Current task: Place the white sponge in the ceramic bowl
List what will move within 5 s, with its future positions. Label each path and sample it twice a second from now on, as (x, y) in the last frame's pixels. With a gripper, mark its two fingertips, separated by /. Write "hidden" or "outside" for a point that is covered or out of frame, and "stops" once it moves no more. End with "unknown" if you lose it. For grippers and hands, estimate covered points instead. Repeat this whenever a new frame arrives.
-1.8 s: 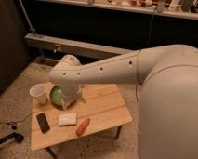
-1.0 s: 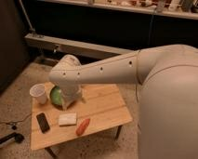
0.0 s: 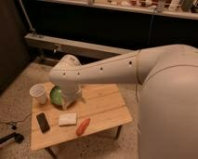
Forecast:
robot's right gripper: (66, 109)/(84, 102) (66, 109)/(84, 102) (66, 109)/(84, 102) (64, 110)/(82, 101) (56, 118)/(68, 101) (57, 123)/(65, 104) (58, 129)/(64, 110) (60, 127)/(65, 110) (61, 128)/(65, 111) (66, 125)/(70, 108) (66, 129)/(69, 111)

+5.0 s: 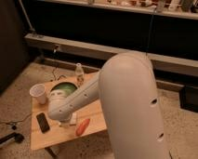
white rectangular sponge: (68, 119) (68, 119) (68, 119) (68, 119) (68, 119) (67, 116) (64, 111) (61, 106) (55, 103) (50, 99) (50, 97)
robot's right gripper: (66, 129)/(69, 111) (64, 132)/(67, 114) (61, 127)/(64, 110) (61, 128)/(64, 110) (62, 126)/(65, 109) (65, 124)/(67, 113) (67, 118)/(67, 117) (56, 108)/(57, 107) (42, 100)/(42, 99) (45, 100)/(45, 98) (49, 95)/(49, 94)

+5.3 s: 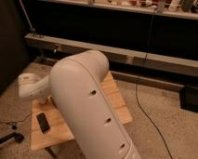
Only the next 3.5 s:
robot's right gripper: (53, 92)/(54, 91) (58, 90)/(58, 89) (58, 91)/(59, 90) (62, 96)/(64, 92) (62, 105)/(69, 91) (56, 105)/(64, 89) (57, 105)/(64, 87) (50, 98)/(59, 80)

